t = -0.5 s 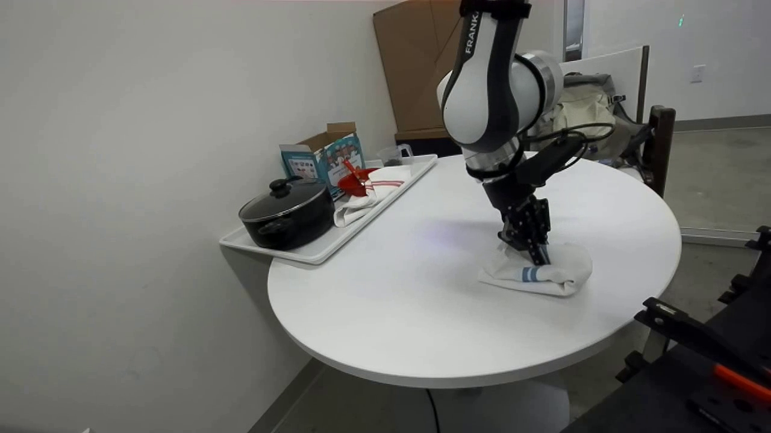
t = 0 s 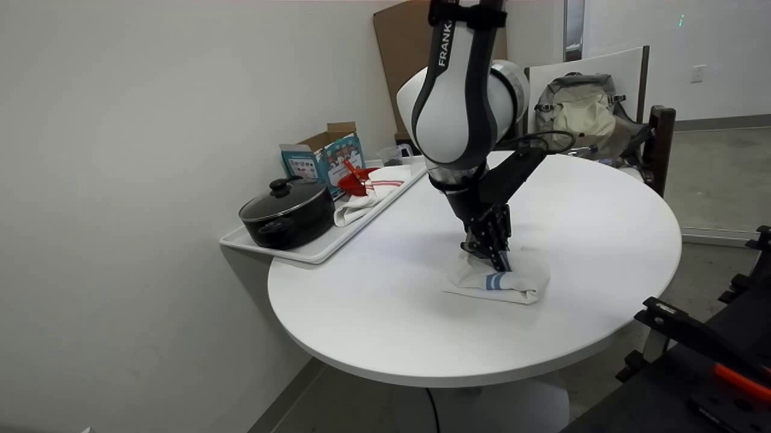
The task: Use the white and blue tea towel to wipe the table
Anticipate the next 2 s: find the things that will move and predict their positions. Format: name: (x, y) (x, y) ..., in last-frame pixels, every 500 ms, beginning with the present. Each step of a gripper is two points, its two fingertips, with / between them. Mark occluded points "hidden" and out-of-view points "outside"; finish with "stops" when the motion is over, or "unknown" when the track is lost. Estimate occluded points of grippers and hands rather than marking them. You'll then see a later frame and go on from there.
white and blue tea towel: (499, 275) (492, 242) (496, 232) stops
gripper: (508, 265)/(504, 270) (503, 234)/(500, 239) (517, 199)/(498, 213) (534, 135)/(504, 153) (554, 94)/(521, 112)

